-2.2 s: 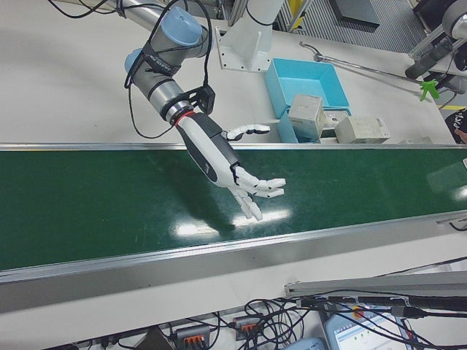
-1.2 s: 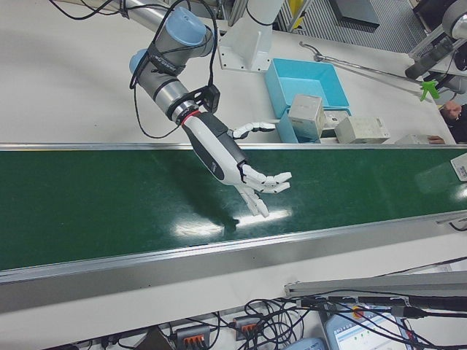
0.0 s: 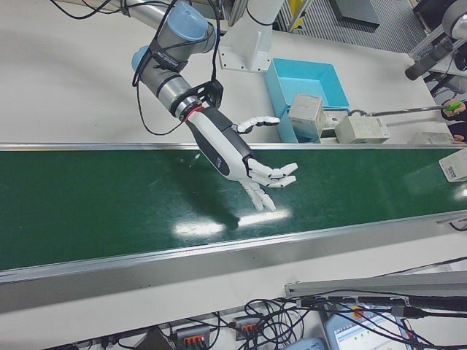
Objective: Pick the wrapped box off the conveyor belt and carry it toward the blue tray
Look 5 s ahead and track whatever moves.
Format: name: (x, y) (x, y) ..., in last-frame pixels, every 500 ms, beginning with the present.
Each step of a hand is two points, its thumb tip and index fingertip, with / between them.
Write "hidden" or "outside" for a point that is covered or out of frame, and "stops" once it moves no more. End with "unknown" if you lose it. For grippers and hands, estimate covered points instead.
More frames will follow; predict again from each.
wrapped white box: (466, 161) (464, 161) (462, 161) (457, 161) (451, 162) (445, 162) (439, 162) (434, 162) (429, 162) (422, 162) (414, 162)
blue storage bin: (317, 134) (347, 129) (377, 125) (390, 122) stops
reacher tool with green handle: (407, 112) (428, 100) (449, 89) (453, 83) (445, 80) (439, 79) (437, 81) (435, 77) (431, 63) (417, 73) (404, 83)
small white carton: (306, 116) (339, 114) (371, 112) (385, 112) stops
cream carton: (362, 133) (387, 126) (412, 120) (423, 117) stops
greyish white carton: (331, 127) (360, 129) (390, 131) (403, 132) stops
dark grey bottle: (429, 59) (429, 59) (429, 59) (429, 59) (429, 59) (429, 59) (429, 59) (425, 56) (414, 48) (411, 49) (409, 49)
white robot hand: (279, 120)/(297, 166) (281, 121)/(299, 164) (282, 122)/(301, 163) (282, 120)/(299, 163) (281, 118)/(295, 164) (277, 117)/(289, 167) (268, 122)/(280, 172) (263, 125)/(273, 176) stops

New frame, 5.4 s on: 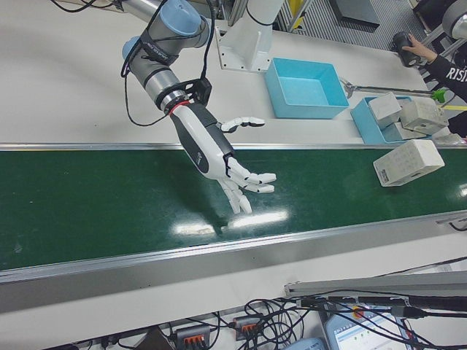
wrapped white box: (409, 163) (401, 163) (393, 163) (385, 163) (377, 163) (370, 164) (363, 164) (355, 164) (347, 164) (338, 164) (328, 163)
empty blue tray: (306, 89) (306, 89) (306, 89) (306, 89) (306, 89) (305, 95) (302, 104) (301, 112) (302, 120) (303, 127) (304, 130)
blue storage bin: (390, 122) (390, 122) (390, 122) (390, 122) (390, 122) (390, 122) (390, 122) (390, 122) (390, 122) (390, 122) (401, 115)
reacher tool with green handle: (394, 90) (394, 90) (394, 90) (396, 82) (398, 73) (388, 75) (373, 80) (362, 81) (359, 74) (355, 68) (354, 66)
small white carton: (385, 112) (385, 112) (385, 112) (385, 112) (385, 112) (385, 112) (385, 112) (385, 112) (385, 112) (385, 112) (396, 114)
dark grey bottle: (406, 50) (417, 50) (427, 51) stops
white robot hand: (265, 122)/(276, 176) (266, 121)/(277, 175) (266, 120)/(278, 174) (266, 120)/(278, 173) (266, 120)/(279, 173) (267, 119)/(279, 173) (267, 119)/(279, 172) (271, 120)/(283, 173) (280, 125)/(293, 175) (290, 129)/(303, 178) (296, 132)/(311, 178)
human hand on the left: (402, 48)/(409, 35) (419, 52)/(418, 47) (435, 55)/(427, 59) (444, 67)/(436, 72) (452, 79)/(444, 85) (445, 81)/(438, 88) (432, 80)/(426, 89) (425, 81)/(419, 90) (428, 89)/(420, 93) (430, 97)/(422, 95) (439, 101)/(431, 100)

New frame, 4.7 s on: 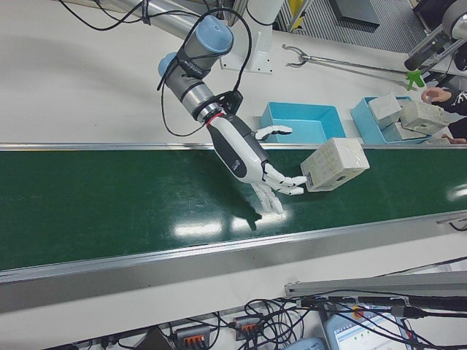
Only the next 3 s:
wrapped white box: (335, 164) (325, 163) (316, 162) (314, 149) (314, 133) (320, 113) (328, 91)
blue storage bin: (390, 122) (406, 112) (422, 102) (413, 95) (396, 90) (391, 89) (391, 90)
small white carton: (385, 112) (402, 116) (418, 120) (417, 118) (411, 113) stops
cream carton: (423, 117) (432, 120) (440, 122) (439, 121) (436, 120) stops
greyish white carton: (403, 132) (413, 132) (424, 133) (419, 135) (411, 138) stops
white robot hand: (293, 131)/(306, 179) (298, 133)/(314, 178) (302, 136)/(321, 177) (301, 126)/(322, 162) (298, 113)/(321, 143) (305, 93)/(327, 123) (315, 72)/(336, 102)
human hand on the left: (431, 100)/(422, 96) (443, 102)/(435, 101) (455, 104)/(447, 106) (446, 97)/(439, 101) (432, 87)/(423, 94) (431, 82)/(423, 89) (435, 78)/(427, 86)

